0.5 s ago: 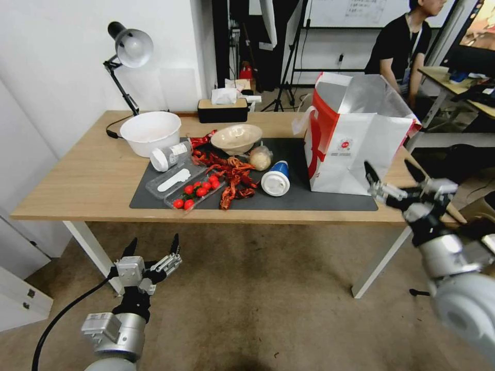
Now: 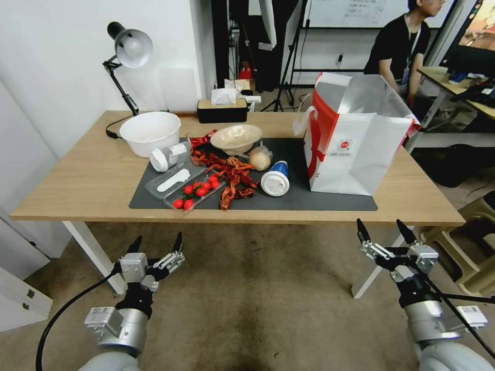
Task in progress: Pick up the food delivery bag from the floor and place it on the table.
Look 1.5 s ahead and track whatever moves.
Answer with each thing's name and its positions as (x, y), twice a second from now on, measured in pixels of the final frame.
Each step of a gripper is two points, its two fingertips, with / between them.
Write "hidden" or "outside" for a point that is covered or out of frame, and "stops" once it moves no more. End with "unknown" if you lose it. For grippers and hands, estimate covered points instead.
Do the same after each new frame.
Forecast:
robot's right gripper: (398, 221)/(360, 220) (395, 228)/(358, 225) (392, 232)/(355, 228) (395, 228)/(358, 224)

